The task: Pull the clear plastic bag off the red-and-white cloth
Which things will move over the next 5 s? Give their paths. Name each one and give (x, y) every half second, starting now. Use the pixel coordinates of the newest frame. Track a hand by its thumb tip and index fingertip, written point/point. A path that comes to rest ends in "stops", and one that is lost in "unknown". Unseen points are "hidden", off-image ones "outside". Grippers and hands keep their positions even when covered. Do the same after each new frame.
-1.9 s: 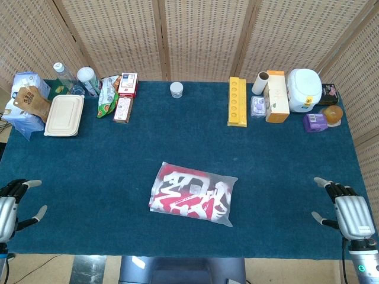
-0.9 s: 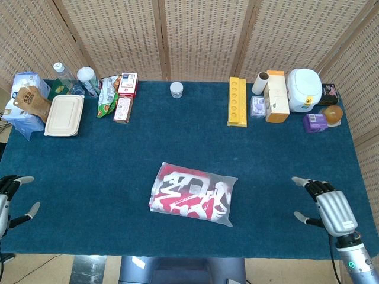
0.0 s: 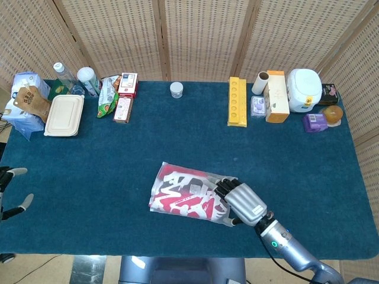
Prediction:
clear plastic bag: (193, 194) (193, 194) (192, 187) (192, 186) (193, 186) (193, 188) (192, 189) (191, 192) (190, 195) (188, 199) (187, 201)
red-and-white cloth: (190, 193) (190, 193) (189, 188) (189, 188) (190, 188) (189, 189) (189, 190) (187, 192) (186, 195) (184, 199) (183, 201)
left robot hand: (32, 195)/(27, 170) (28, 193)/(23, 170) (29, 193)/(23, 170) (27, 195)/(21, 171) (23, 196)/(17, 172) (27, 196)/(22, 172) (48, 190)/(47, 168) (85, 183)/(90, 167) (118, 184)/(127, 173) (135, 189)/(145, 178) (143, 192)/(153, 181)
right robot hand: (223, 220)/(203, 180) (206, 220)/(182, 186) (213, 198)/(191, 164) (212, 200)/(185, 169) (207, 197)/(181, 171) (201, 196)/(179, 175) (202, 196)/(184, 174) (203, 199)/(187, 175) (203, 203)/(186, 179) (202, 206)/(184, 183) (201, 208)/(182, 184)

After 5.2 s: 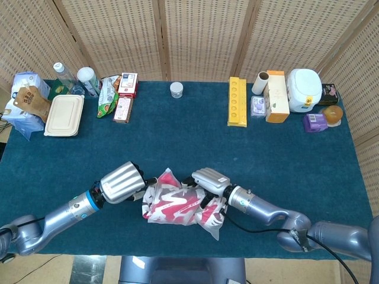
clear plastic bag: (187, 202) (187, 202) (187, 202) (187, 202) (188, 202) (188, 202) (188, 200) (189, 198) (191, 195) (195, 189) (200, 184)
red-and-white cloth: (182, 202) (182, 202) (182, 202) (183, 202) (184, 202) (184, 201) (184, 199) (185, 196) (188, 193) (191, 187) (196, 182)
left robot hand: (146, 193)/(156, 182) (149, 195)/(159, 185) (149, 195)/(159, 185) (151, 195)/(161, 185) (149, 196)/(160, 184) (151, 197)/(161, 186) (153, 197)/(163, 186) (155, 195)/(166, 185) (156, 191)/(167, 182) (156, 186)/(167, 177) (158, 180)/(167, 172)
right robot hand: (201, 208)/(182, 185) (200, 209)/(181, 185) (200, 209)/(181, 185) (201, 209)/(182, 185) (202, 208)/(183, 184) (202, 207)/(182, 183) (201, 206)/(183, 180) (203, 202)/(186, 177) (207, 199)/(190, 172) (210, 193)/(195, 167) (213, 187)/(203, 163)

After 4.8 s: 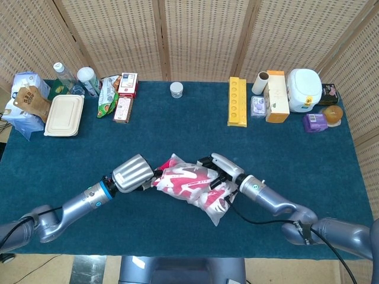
clear plastic bag: (197, 185) (204, 183) (209, 183) (211, 183) (210, 184) stops
red-and-white cloth: (193, 183) (199, 181) (204, 180) (206, 180) (205, 181) stops
left robot hand: (155, 182)/(163, 173) (163, 178)/(171, 169) (168, 176)/(176, 167) (170, 174)/(177, 165) (168, 174)/(177, 163) stops
right robot hand: (210, 189)/(197, 164) (217, 186)/(209, 162) (223, 187)/(210, 152) (235, 177)/(230, 137) (249, 178)/(241, 144) (254, 196)/(240, 172) (250, 211)/(233, 193) (242, 216)/(226, 203) (234, 218)/(220, 208) (225, 218)/(214, 209) (224, 218)/(213, 211)

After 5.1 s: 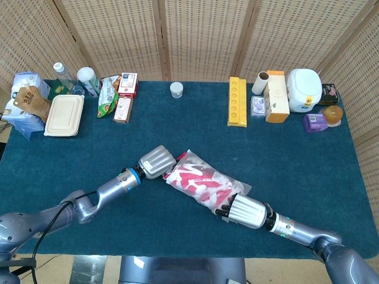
clear plastic bag: (208, 186) (206, 188) (205, 188) (208, 186) (216, 183) (227, 180) stops
red-and-white cloth: (202, 183) (200, 184) (195, 183) (188, 179) (176, 169) (168, 164) (165, 169) (168, 175) (162, 179) stops
left robot hand: (168, 172)/(178, 162) (165, 172)/(176, 161) (160, 170)/(170, 159) (149, 163)/(159, 153) (136, 154)/(145, 143) (127, 150)/(136, 138) (126, 163)/(145, 134) (129, 167)/(130, 131) (115, 160)/(112, 124) (80, 167)/(67, 130) (60, 186)/(45, 155)
right robot hand: (223, 218)/(213, 211) (219, 218)/(211, 214) (225, 219)/(218, 215) (233, 215)/(226, 210) (244, 208)/(237, 202) (258, 202)/(251, 196) (259, 200)/(248, 188) (248, 214)/(235, 172) (254, 205)/(246, 162) (272, 187)/(275, 149) (293, 185)/(303, 159)

